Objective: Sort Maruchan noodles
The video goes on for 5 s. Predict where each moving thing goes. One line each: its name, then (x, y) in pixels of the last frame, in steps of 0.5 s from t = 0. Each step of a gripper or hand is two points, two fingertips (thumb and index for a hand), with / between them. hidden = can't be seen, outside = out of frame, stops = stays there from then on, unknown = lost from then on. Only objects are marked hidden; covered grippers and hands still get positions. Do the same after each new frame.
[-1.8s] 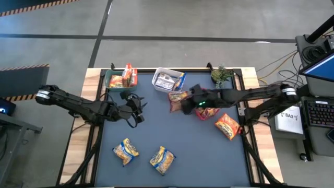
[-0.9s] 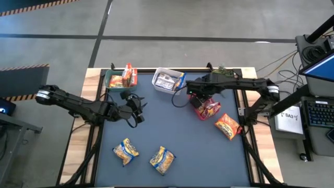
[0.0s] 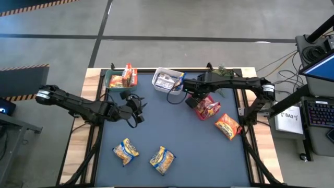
robot's left gripper: (144, 98)/(146, 103) (144, 98)/(146, 103) (144, 98)/(146, 103) (144, 98)/(146, 103) (144, 98)/(146, 103) (144, 98)/(146, 103) (144, 98)/(146, 103) (144, 99)/(146, 103) (148, 109)/(149, 113) (150, 129)/(150, 134) (152, 137)/(152, 142)
robot's right gripper: (197, 98)/(199, 96) (196, 100)/(199, 97) (196, 100)/(201, 95) (198, 100)/(202, 96) (198, 99)/(203, 95) (198, 98)/(204, 93) (198, 97)/(203, 92) (197, 94)/(202, 90) (187, 112)/(191, 106) (175, 139)/(177, 131) (163, 153)/(163, 151)

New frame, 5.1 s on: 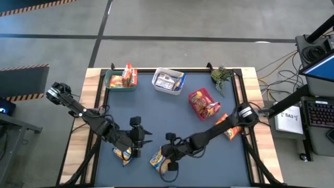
blue and yellow ramen packet: (162, 160) (162, 161) (160, 133) (161, 130) stops
robot's left gripper: (152, 135)/(152, 140) (151, 132)/(151, 137) (151, 132)/(151, 137) (154, 129)/(154, 134) (154, 130)/(155, 134) (152, 131)/(152, 133) stops
robot's right gripper: (161, 153)/(161, 153) (160, 153)/(160, 153) (162, 130)/(162, 130) (173, 131)/(173, 131) (171, 132)/(171, 132) (168, 134)/(171, 130) (163, 133)/(169, 128) (159, 132)/(165, 126) (157, 134)/(163, 129) stops

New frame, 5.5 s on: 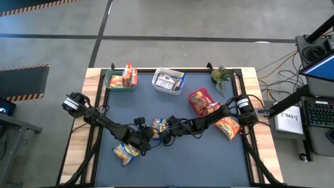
blue and yellow ramen packet: (160, 129) (159, 129) (159, 129) (159, 129) (157, 125) stops
robot's left gripper: (152, 130)/(153, 133) (150, 129)/(151, 134) (148, 120)/(149, 125) (142, 108)/(144, 113) (140, 100)/(142, 104) (152, 116)/(152, 121) (152, 120)/(152, 123) stops
robot's right gripper: (158, 134)/(162, 129) (158, 134)/(162, 129) (158, 133)/(162, 129) (158, 132)/(161, 128) (157, 118)/(161, 115) (162, 116)/(166, 113) (163, 122)/(167, 119) (165, 124)/(169, 121) (165, 124)/(169, 121) (164, 123)/(167, 120) (165, 121)/(167, 119)

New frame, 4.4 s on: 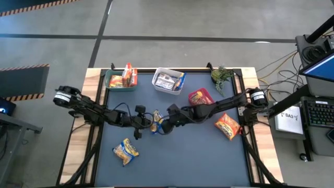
robot's left gripper: (149, 121)/(149, 122) (149, 121)/(149, 122) (150, 121)/(150, 122) (150, 121)/(150, 122) (150, 121)/(150, 122) (150, 119)/(150, 121) (146, 113)/(146, 118) (144, 113)/(144, 118) (153, 121)/(153, 122) (152, 117)/(152, 117) (147, 117)/(147, 117)
robot's right gripper: (162, 124)/(166, 121) (166, 121)/(167, 120) (161, 122)/(168, 118) (154, 124)/(162, 120) (156, 122)/(161, 120) (157, 122)/(161, 120) (160, 120)/(164, 117) (164, 116)/(168, 113) (170, 124)/(171, 124) (165, 124)/(170, 121) (166, 127)/(172, 122)

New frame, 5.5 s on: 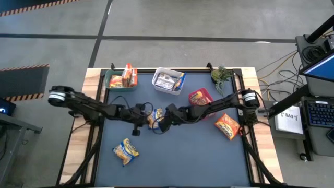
blue and yellow ramen packet: (156, 119) (156, 118) (156, 118) (155, 118) (155, 119) (155, 119) (153, 115) (154, 101) (163, 90) (171, 82) (172, 82)
hand on the left: outside outside outside outside outside outside (22, 3)/(19, 5) (23, 9)/(20, 12) (25, 11)/(23, 14) (26, 18)/(24, 21) (13, 50)/(10, 54)
hand on the right: outside outside outside outside outside outside outside outside outside (78, 8)/(83, 11) (55, 50)/(60, 54)
robot's left gripper: (149, 123)/(149, 123) (149, 123)/(149, 123) (149, 123)/(149, 123) (149, 123)/(149, 123) (149, 123)/(149, 123) (148, 120)/(147, 123) (143, 116)/(143, 119) (140, 112)/(140, 116) (140, 110)/(140, 113) stops
robot's right gripper: (161, 122)/(168, 118) (160, 118)/(167, 114) (161, 117)/(166, 113) (153, 124)/(158, 120) (153, 123)/(157, 120) (154, 123)/(157, 121) (154, 118)/(155, 117) (154, 105)/(156, 104) (166, 82)/(169, 80) (171, 81)/(174, 80) (170, 81)/(176, 79)

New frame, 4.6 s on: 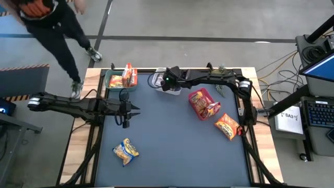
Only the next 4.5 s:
hand on the left: (25, 23)/(23, 26) (10, 57)/(7, 61) (8, 37)/(5, 40) outside outside outside outside outside outside outside
hand on the right: (77, 11)/(82, 14) (50, 60)/(54, 64) (17, 106)/(22, 109) outside outside outside outside outside outside outside
robot's left gripper: (140, 109)/(140, 113) (140, 109)/(140, 113) (140, 109)/(140, 113) (140, 109)/(140, 113) (140, 109)/(140, 113) (140, 109)/(140, 113) (140, 110)/(140, 113) (142, 127)/(142, 130) (145, 133)/(145, 137) (147, 132)/(147, 135)
robot's right gripper: (171, 81)/(175, 80) (169, 81)/(176, 79) (171, 80)/(175, 79) (172, 81)/(173, 80) (172, 80)/(175, 79) (174, 81)/(181, 79) (172, 108)/(176, 102) (176, 124)/(178, 116) (180, 137)/(181, 129) (197, 143)/(199, 135)

